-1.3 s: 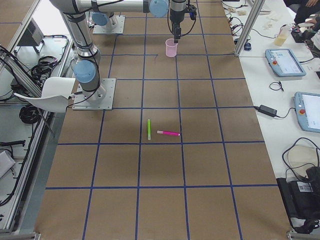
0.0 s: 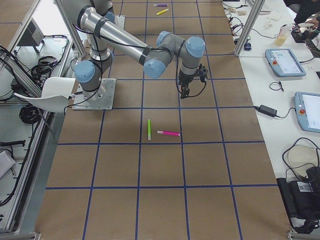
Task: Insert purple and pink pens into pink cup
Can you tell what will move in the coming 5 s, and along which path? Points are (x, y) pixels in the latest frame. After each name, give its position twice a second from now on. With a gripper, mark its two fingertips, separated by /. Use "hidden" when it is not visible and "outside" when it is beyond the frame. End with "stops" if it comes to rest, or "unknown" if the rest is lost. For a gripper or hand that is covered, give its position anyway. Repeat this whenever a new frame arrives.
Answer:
pink pen: (169, 133) (169, 133) (169, 133) (169, 133) (169, 134) (173, 118) (180, 88) (179, 60) (177, 41) (175, 35) (174, 40)
right gripper: (183, 98)/(186, 95) (182, 126)/(185, 122) (180, 138)/(182, 133) (177, 139)/(179, 134) (176, 138)/(178, 134) (181, 119)/(182, 117) (188, 87)/(189, 84) (186, 56)/(188, 53) (183, 36)/(185, 34) (179, 31)/(180, 29) (180, 34)/(181, 32)

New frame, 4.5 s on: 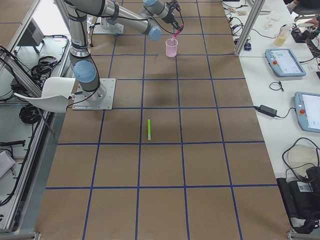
pink pen: (175, 35) (174, 40) (173, 45) (172, 47) stops
right gripper: (179, 31)/(180, 29) (180, 34)/(181, 32) (181, 37)/(182, 34) (181, 39)/(182, 36) (181, 40)/(181, 37) (181, 41)/(181, 38) (179, 42)/(180, 38) (177, 42)/(178, 39) stops

